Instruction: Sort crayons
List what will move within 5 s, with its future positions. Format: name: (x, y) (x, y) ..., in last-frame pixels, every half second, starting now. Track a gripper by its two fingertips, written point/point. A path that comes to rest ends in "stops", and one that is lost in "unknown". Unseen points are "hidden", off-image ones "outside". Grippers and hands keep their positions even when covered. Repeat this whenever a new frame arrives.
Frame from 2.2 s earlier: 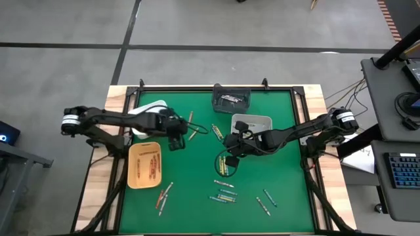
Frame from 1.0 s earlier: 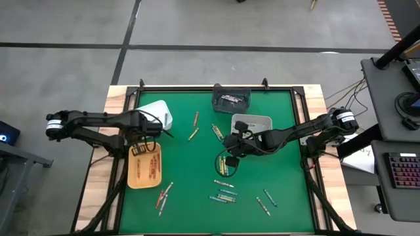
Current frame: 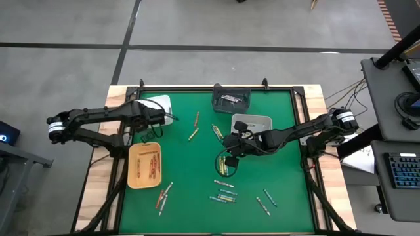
yellow crayon: (194, 134) (194, 134) hidden hidden hidden hidden (205, 134) (199, 141) (207, 142) (209, 142) hidden
robot's left gripper: (140, 124)/(140, 124) (179, 120)/(179, 120) (195, 131)/(195, 131) (192, 132)/(194, 137) (191, 133)/(193, 138) (191, 136)/(192, 136) (202, 136)/(202, 136) (202, 141)/(202, 141) (210, 143)/(210, 143) (211, 142)/(211, 143) (209, 136)/(210, 144)
robot's right gripper: (222, 143)/(223, 140) (222, 144)/(223, 141) (230, 147)/(231, 145) (230, 148)/(231, 145) (229, 148)/(230, 145) (229, 148)/(230, 145) (220, 153)/(220, 150) (214, 146)/(214, 142) (210, 143)/(211, 136) (210, 140)/(210, 140) (220, 128)/(220, 128)

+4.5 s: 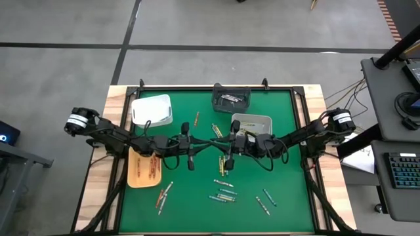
yellow crayon: (209, 142) hidden hidden hidden hidden hidden hidden hidden (239, 130) stops
orange crayon: (197, 119) (197, 119) (197, 119) (197, 119) (197, 119) hidden hidden hidden (200, 118) (177, 146) hidden
robot's left gripper: (211, 142)/(211, 143) (209, 136)/(210, 144) (208, 128)/(210, 135) (206, 125)/(209, 131) (200, 118)/(204, 122) (196, 118)/(200, 122) (195, 118)/(199, 122) (198, 121)/(199, 121) (200, 118)/(200, 118) (180, 154)/(180, 154) (144, 162)/(144, 162)
robot's right gripper: (210, 140)/(210, 140) (220, 128)/(220, 128) (249, 127)/(250, 125) (243, 125)/(246, 121) (236, 119)/(238, 116) (236, 115)/(238, 111) (233, 123)/(235, 120) (228, 129)/(229, 128) (228, 143)/(228, 141) (230, 146)/(231, 144) (231, 152)/(231, 150)

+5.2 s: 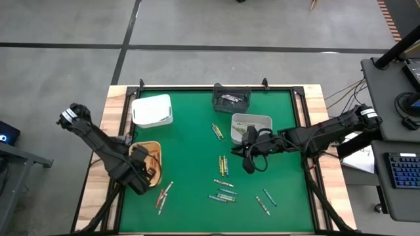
robot's left gripper: (139, 162)/(139, 162) (137, 158)/(138, 159) (154, 156)/(156, 158) (175, 150)/(176, 151) (179, 125)/(180, 127) (206, 135)/(206, 137) (214, 152)/(214, 154) (206, 150)/(205, 152) (198, 147)/(198, 149) stops
robot's right gripper: (231, 152)/(231, 150) (231, 152)/(231, 151) (231, 151)/(231, 150) (231, 134)/(232, 133) (236, 128)/(237, 127) (241, 150)/(242, 149) (264, 180)/(265, 179) (268, 195)/(269, 194) stops

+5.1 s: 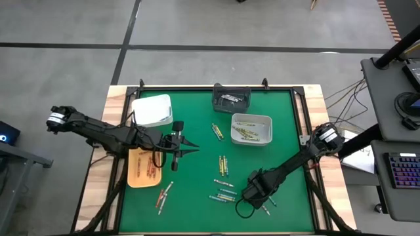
blue crayon: (270, 198) hidden hidden hidden (176, 98) (165, 94) (162, 100) (160, 106) (160, 106) (158, 103) (163, 104)
robot's left gripper: (199, 147)/(199, 149) (196, 139)/(196, 141) (177, 127)/(177, 129) (161, 107)/(161, 109) (144, 95)/(145, 97) (138, 92)/(139, 94) (137, 91)/(139, 93) (141, 95)/(142, 96) (143, 96)/(144, 98) (146, 100)/(147, 101) (126, 87)/(127, 88)
robot's right gripper: (266, 196)/(270, 191) (267, 190)/(267, 190) (249, 167)/(249, 167) (197, 119)/(197, 118) (177, 95)/(177, 95) (166, 92)/(166, 92) (163, 95)/(163, 95) (160, 103)/(161, 103) (160, 102)/(160, 102) (158, 100)/(158, 100) (163, 100)/(163, 100)

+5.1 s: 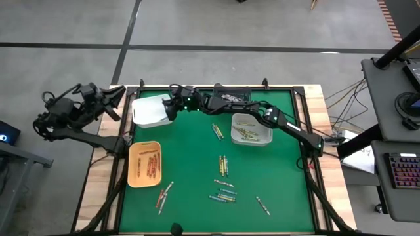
blue crayon: (164, 105) (164, 106) (163, 111) (160, 115) stops
robot's left gripper: (126, 87)/(127, 88) (125, 85)/(126, 86) (128, 85)/(129, 86) (142, 89)/(143, 89) (163, 90)/(164, 91) (168, 87)/(169, 88) (176, 86)/(177, 87) (169, 76)/(170, 77) (167, 75)/(168, 76) (169, 75)/(170, 76) (171, 76)/(172, 77)
robot's right gripper: (164, 101)/(164, 101) (164, 101)/(165, 100) (161, 95)/(163, 92) (182, 84)/(184, 82) (211, 89)/(212, 88) (230, 105)/(231, 104) (229, 144)/(230, 143) (251, 180)/(252, 179) (265, 206)/(266, 205) (258, 204)/(263, 200) (257, 199)/(261, 196)

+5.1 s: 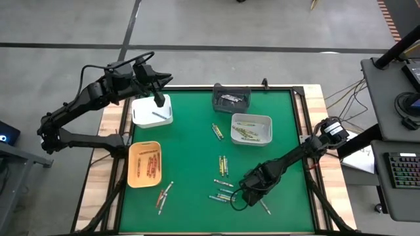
white crayon: (264, 205) (266, 204) hidden hidden hidden hidden hidden hidden (231, 99) (231, 99) hidden
robot's left gripper: (171, 76)/(172, 77) (171, 75)/(172, 77) (169, 75)/(170, 76) (161, 73)/(162, 74) (160, 71)/(161, 73) (161, 73)/(161, 75) (161, 76)/(162, 78) (164, 77)/(165, 79) (164, 77)/(165, 79) (164, 81)/(164, 83) (174, 101)/(175, 102)
robot's right gripper: (258, 198)/(260, 196) (256, 196)/(256, 196) (222, 134)/(222, 134) (226, 82)/(226, 82) (237, 84)/(237, 84) (231, 90)/(232, 90) (229, 95)/(230, 94) (229, 94)/(229, 94) (227, 91)/(230, 91) (212, 96)/(215, 95) (208, 123)/(210, 121)

